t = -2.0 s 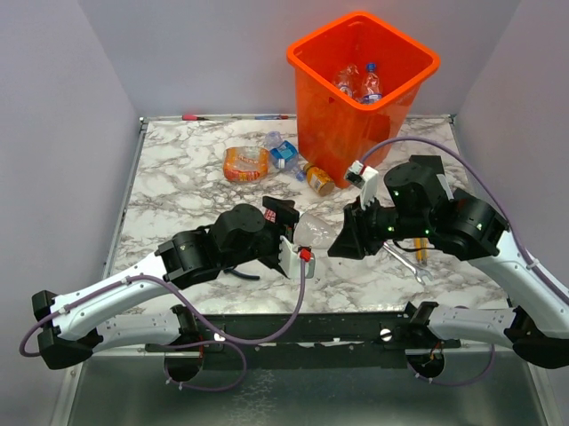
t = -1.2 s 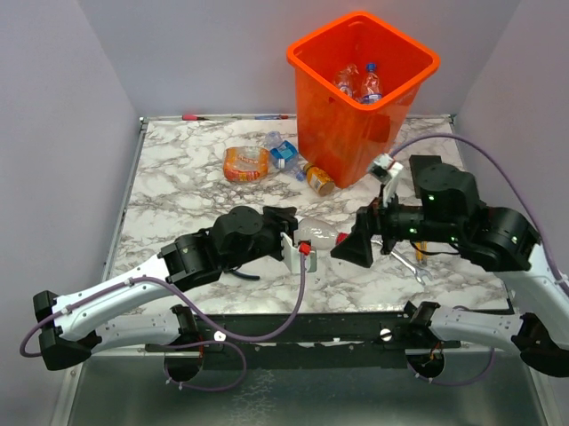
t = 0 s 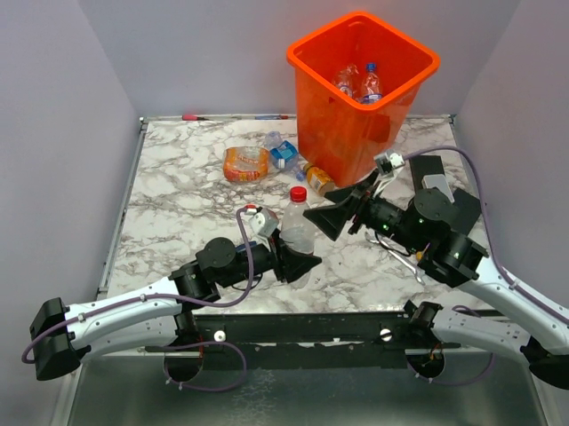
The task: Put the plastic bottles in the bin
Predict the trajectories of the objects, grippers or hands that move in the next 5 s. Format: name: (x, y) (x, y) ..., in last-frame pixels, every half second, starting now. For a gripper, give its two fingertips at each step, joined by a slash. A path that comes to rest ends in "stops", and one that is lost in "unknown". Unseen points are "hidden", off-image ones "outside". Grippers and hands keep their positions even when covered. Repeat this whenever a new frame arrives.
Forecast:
clear bottle with red label and cap: (298, 233) (299, 232) (311, 209) (389, 75) (402, 50) (380, 64) (383, 75) (388, 77) stops
robot's left gripper: (314, 247)/(321, 258) (311, 246)/(319, 258) (293, 219)/(316, 243) (211, 203)/(243, 204) (217, 217)/(248, 216) (223, 222)/(254, 221) (231, 221)/(263, 221) (239, 201)/(272, 196) (237, 204)/(261, 189) (229, 209)/(248, 190) (231, 236)/(250, 218)
robot's right gripper: (305, 210)/(324, 193) (289, 192)/(300, 183) (310, 167)/(318, 162) (424, 24)/(440, 27) outside/(452, 3) (389, 24)/(406, 31) (386, 6)/(420, 21) (384, 83)/(408, 83) (353, 195)/(372, 198) (336, 202)/(357, 208) (322, 177)/(342, 188)

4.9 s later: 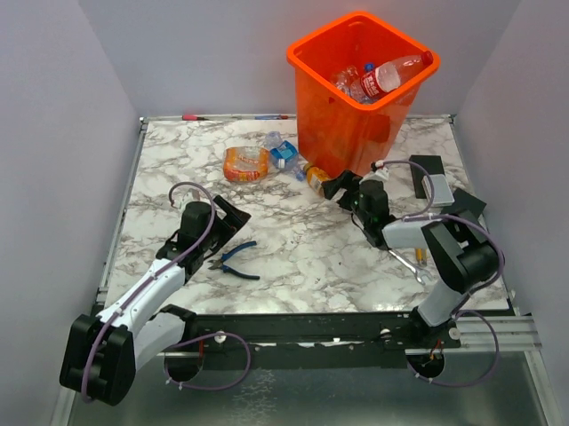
small orange juice bottle: (318, 179) (316, 179) (315, 179) (319, 189) (323, 198) (327, 208) (315, 205) (307, 206) (301, 209) (304, 222) (307, 236)
robot's left gripper: (230, 233)/(248, 215) (232, 236)/(252, 219) (232, 235)/(252, 219) (232, 235)/(252, 219) (246, 225)/(264, 211) (290, 208)/(302, 207) (296, 205)/(309, 210) (299, 204)/(309, 209) (300, 202)/(307, 207) (304, 196)/(315, 207) (310, 232)/(316, 247)
robot's right gripper: (323, 182)/(344, 192) (317, 167)/(333, 183) (309, 180)/(323, 193) (316, 199)/(326, 208) (328, 224)/(337, 228) (330, 224)/(336, 221) (319, 220)/(321, 215) (307, 225)/(308, 219) (308, 224)/(312, 217) (347, 219)/(367, 215) (322, 223)/(343, 208)

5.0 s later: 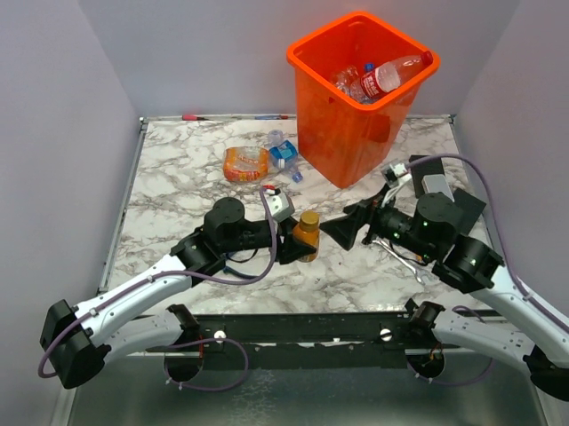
small orange juice bottle: (307, 236) (305, 240) (302, 243) (315, 218) (396, 82) (386, 55) (352, 63) (336, 75) (331, 77) stops
robot's left gripper: (310, 232)/(316, 248) (306, 238)/(312, 254) (304, 240)/(310, 256) (290, 219)/(307, 248) (249, 201)/(278, 213) (236, 209)/(261, 208) (226, 210)/(251, 207) (230, 210)/(259, 203) (213, 188)/(237, 170) (226, 192)/(239, 169) (238, 183)/(246, 168)
robot's right gripper: (321, 223)/(343, 208) (300, 229)/(317, 215) (295, 232)/(304, 226) (308, 216)/(318, 210) (420, 39)/(440, 42) (392, 30)/(404, 37) outside/(397, 15) (383, 42)/(409, 41) (358, 196)/(373, 190) (355, 224)/(366, 222) (357, 224)/(372, 224)

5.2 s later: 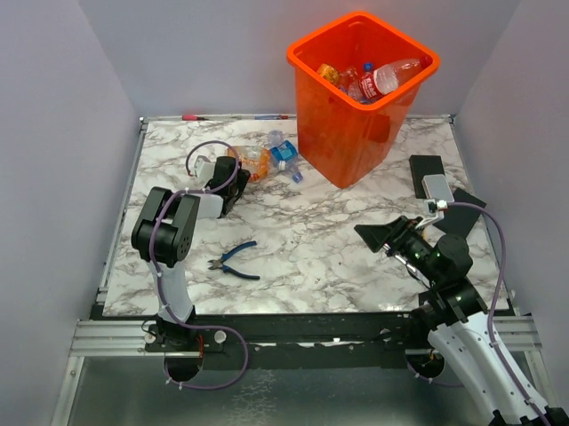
large bottle with orange label: (250, 163) (250, 171) (248, 174) (271, 194) (268, 194) (268, 194) (282, 196) (300, 188) (289, 186) (276, 186) (279, 186)
robot's left gripper: (240, 181)/(245, 171) (233, 189)/(236, 182) (236, 193)/(239, 187) (256, 211)/(259, 206) (254, 212)/(257, 207) (252, 212)/(255, 207) (241, 205)/(258, 192) (258, 179)/(284, 207) (277, 196)/(289, 232) (285, 191)/(293, 216) (281, 184)/(285, 194)
robot's right gripper: (357, 225)/(372, 226) (358, 227)/(373, 228) (350, 227)/(362, 229) (312, 244)/(327, 242) (296, 217)/(311, 215) (290, 217)/(296, 216) (315, 217)/(320, 217) (325, 201)/(333, 201) (310, 193)/(317, 195) (303, 195)/(309, 200) (308, 196)/(313, 201)

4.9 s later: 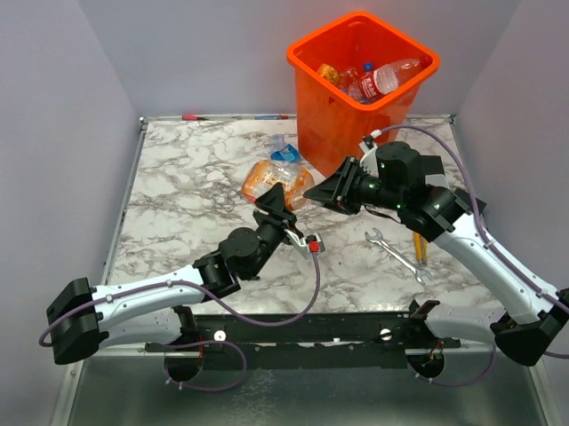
large bottle with orange label: (278, 185) (281, 186) (318, 229) (333, 246) (332, 248) (334, 236) (371, 175) (372, 88) (376, 44) (362, 62) (357, 75)
robot's left gripper: (281, 185)/(285, 195) (282, 186)/(287, 196) (314, 222)/(322, 236) (333, 242)/(336, 251) (331, 243)/(333, 253) (325, 242)/(329, 253) (260, 205)/(281, 228) (233, 210)/(259, 216) (230, 213)/(256, 215) (224, 214)/(252, 214) (231, 214)/(262, 211)
robot's right gripper: (307, 196)/(312, 201) (314, 181)/(332, 190) (357, 207)/(372, 193) (331, 213)/(344, 195) (320, 200)/(328, 193) (319, 206)/(322, 204) (367, 148)/(375, 144) (402, 41)/(415, 42) outside (362, 21)/(386, 33) (386, 4)/(417, 19)

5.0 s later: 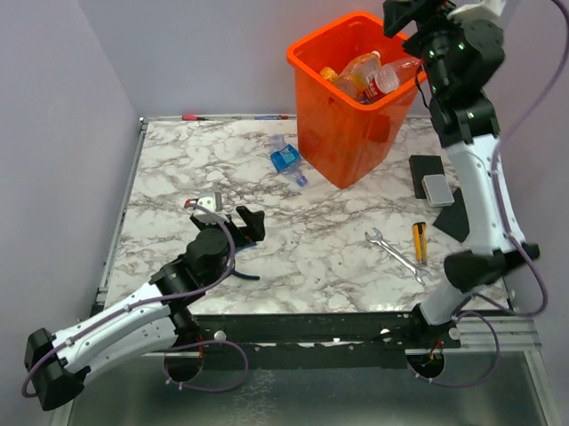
crushed bottle with blue label: (286, 159) (286, 159) (288, 157) (284, 158) (284, 160) (277, 168) (276, 183) (301, 214) (306, 219) (310, 235) (314, 241)
robot's left gripper: (231, 214)/(261, 211) (253, 190)/(279, 178) (275, 180)/(300, 171) (279, 183)/(301, 173) (282, 182)/(290, 179) (262, 190)/(271, 187) (252, 214)/(260, 219) (268, 225)/(274, 234) (268, 220)/(273, 231) (274, 220)/(274, 229) (279, 222)/(277, 230)
robot's right gripper: (385, 3)/(416, 19) (383, 155)/(410, 158) (371, 208)/(395, 213) (368, 220)/(392, 227) (369, 221)/(392, 229) (365, 222)/(388, 228) (343, 206)/(359, 202) (332, 189)/(343, 185) (321, 199)/(335, 198) (297, 231)/(309, 221) (305, 242)/(311, 236)

